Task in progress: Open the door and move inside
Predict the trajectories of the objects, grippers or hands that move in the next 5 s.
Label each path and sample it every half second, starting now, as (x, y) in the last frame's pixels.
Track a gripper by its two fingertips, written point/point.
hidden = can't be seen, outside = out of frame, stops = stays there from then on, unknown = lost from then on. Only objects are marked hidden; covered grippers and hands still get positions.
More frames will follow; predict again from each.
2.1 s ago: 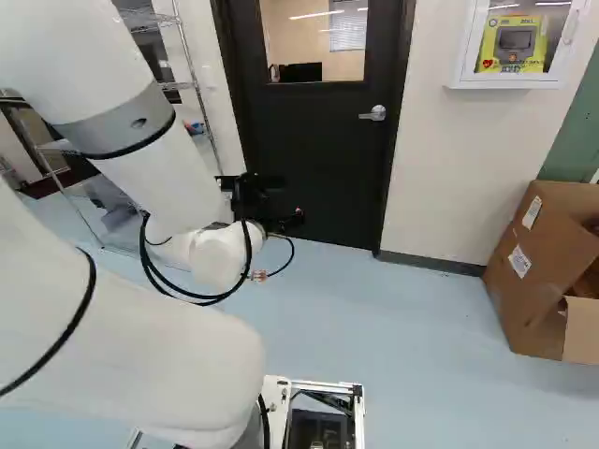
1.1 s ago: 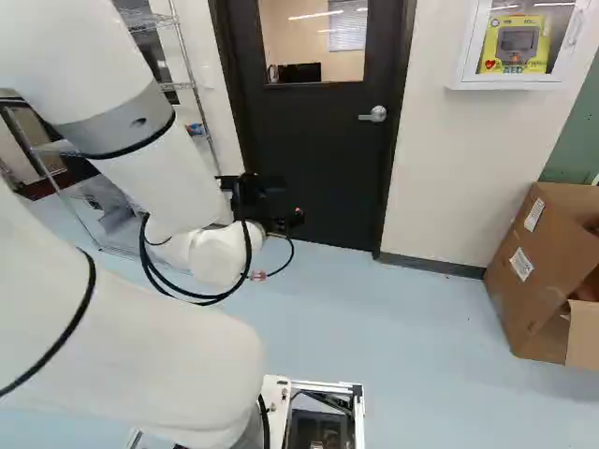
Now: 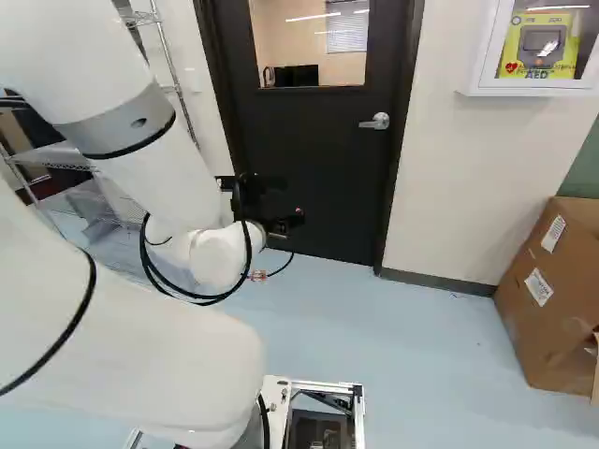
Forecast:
dark door with window and silver handle: (311, 125) (288, 130) (266, 135) (246, 140) (237, 146) (230, 150) stops
black robot gripper: (298, 210)/(302, 214) (298, 210)/(302, 214) (298, 210)/(302, 214) (298, 210)/(302, 214) (298, 210)/(302, 214) (298, 209)/(302, 214) (299, 205)/(304, 210) (301, 195)/(306, 199) (303, 181)/(308, 186) (305, 167)/(310, 172) (306, 153)/(311, 158)

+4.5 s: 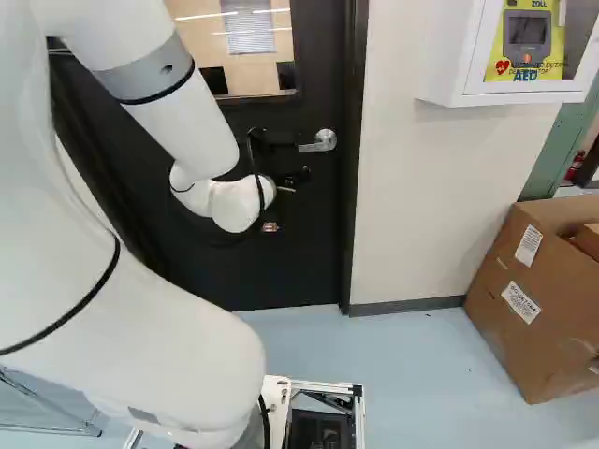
black robot gripper: (305, 167)/(310, 172) (306, 153)/(311, 158) (306, 138)/(311, 142) (306, 125)/(311, 130) (308, 121)/(312, 126) (309, 128)/(313, 132) (308, 138)/(313, 142) (307, 148)/(312, 152) (309, 159)/(314, 163) (312, 169)/(316, 173) (313, 175)/(317, 179)

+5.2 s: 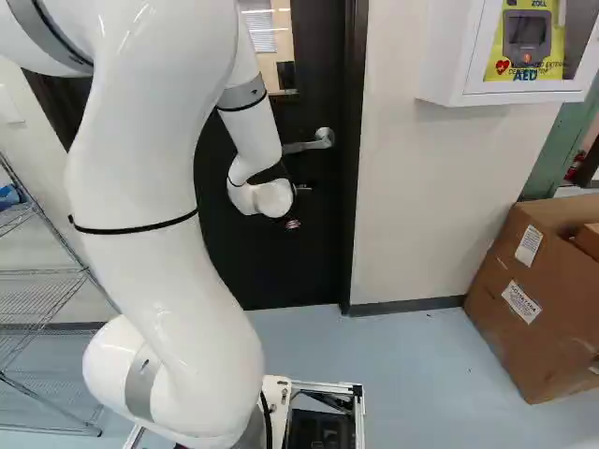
dark door with window and silver handle: (229, 148) (229, 148) (229, 147) (228, 146) (227, 145) (226, 144) (224, 142) (221, 140) stops
black robot gripper: (314, 177)/(317, 181) (315, 174)/(319, 178) (315, 171)/(319, 175) (315, 167)/(319, 171) (315, 164)/(319, 168) (314, 161)/(317, 165) (311, 159)/(315, 163) (307, 157)/(311, 161) stops

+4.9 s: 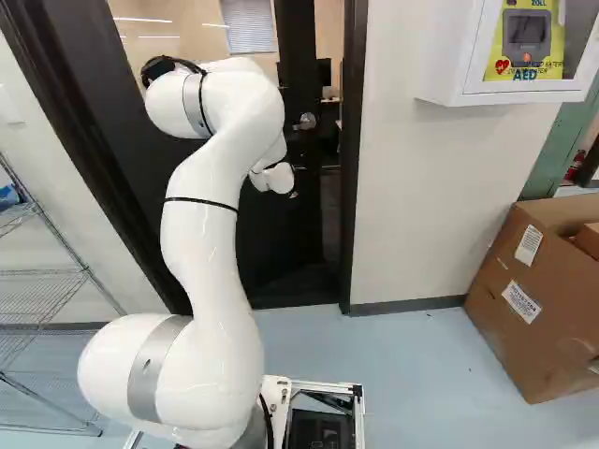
black robot gripper: (304, 159)/(308, 163) (304, 162)/(308, 166) (304, 166)/(308, 169) (303, 169)/(307, 173) (303, 174)/(307, 178) (302, 179)/(307, 182) (302, 185)/(307, 189) (301, 192)/(306, 196) (300, 198)/(305, 203) stops

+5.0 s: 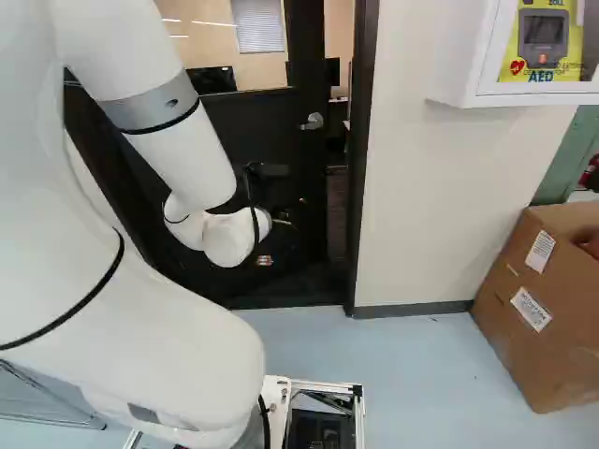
dark door with window and silver handle: (223, 139) (249, 140) (274, 141) (285, 143) (271, 146) (234, 150) (232, 153) (233, 158) stops

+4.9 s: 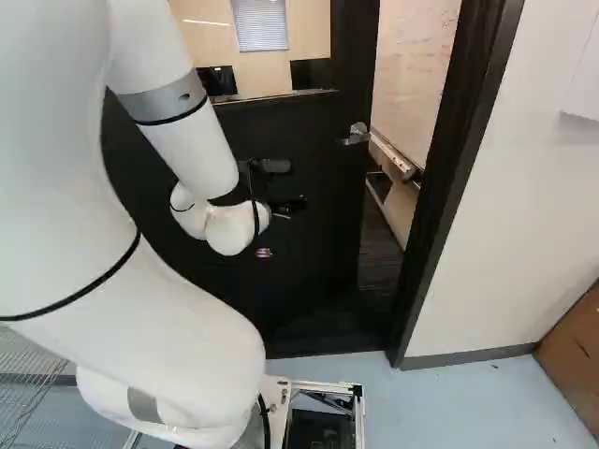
dark door with window and silver handle: (234, 159) (234, 159) (233, 158) (229, 157) (225, 155) (220, 154) (216, 152) (212, 151) (206, 149) (200, 147) (195, 146)
black robot gripper: (301, 196)/(306, 201) (299, 192)/(304, 196) (298, 190)/(303, 194) (294, 187)/(299, 192) (288, 185)/(292, 190) (283, 184)/(287, 188) (279, 182)/(283, 186) (277, 180)/(281, 184) (273, 177)/(277, 181) (268, 175)/(272, 179) (263, 173)/(267, 177)

